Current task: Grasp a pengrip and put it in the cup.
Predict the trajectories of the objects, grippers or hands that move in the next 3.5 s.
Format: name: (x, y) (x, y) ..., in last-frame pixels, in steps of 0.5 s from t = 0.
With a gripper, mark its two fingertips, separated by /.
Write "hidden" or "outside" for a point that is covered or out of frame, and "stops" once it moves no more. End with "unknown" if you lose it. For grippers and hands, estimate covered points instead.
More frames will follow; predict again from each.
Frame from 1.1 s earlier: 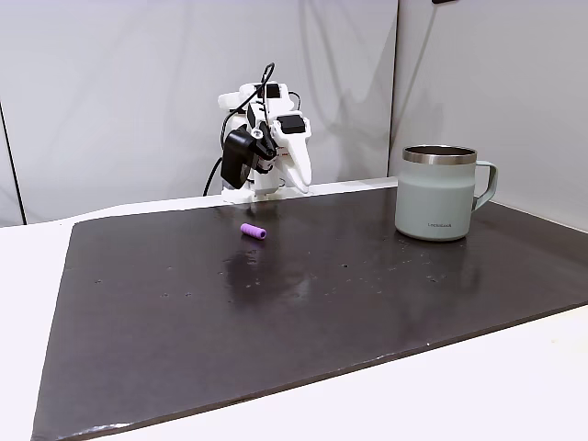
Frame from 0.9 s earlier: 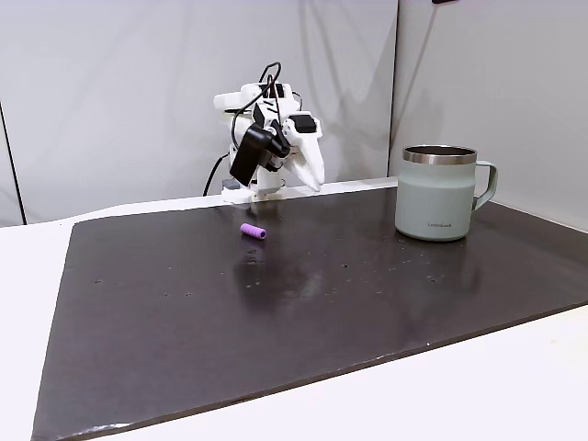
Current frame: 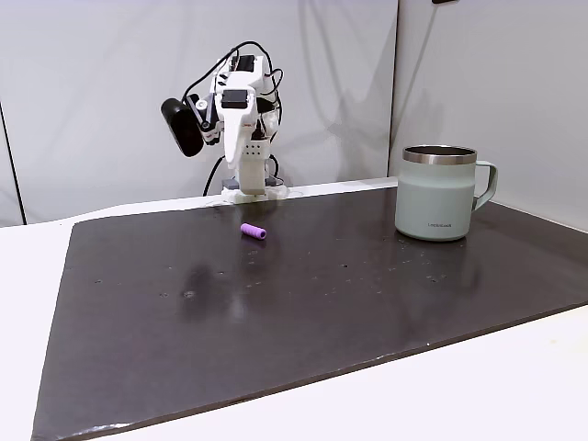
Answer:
purple pen grip: (254, 232) (254, 232) (254, 232) (254, 232) (258, 225) (292, 192) (357, 147) (420, 125)
white robot gripper: (230, 163)/(231, 168) (232, 175)/(240, 179) (235, 188)/(249, 189) (241, 230)/(266, 215) (251, 233)/(266, 220) (292, 196)/(293, 190) (362, 149)/(355, 145) (426, 124)/(416, 124)

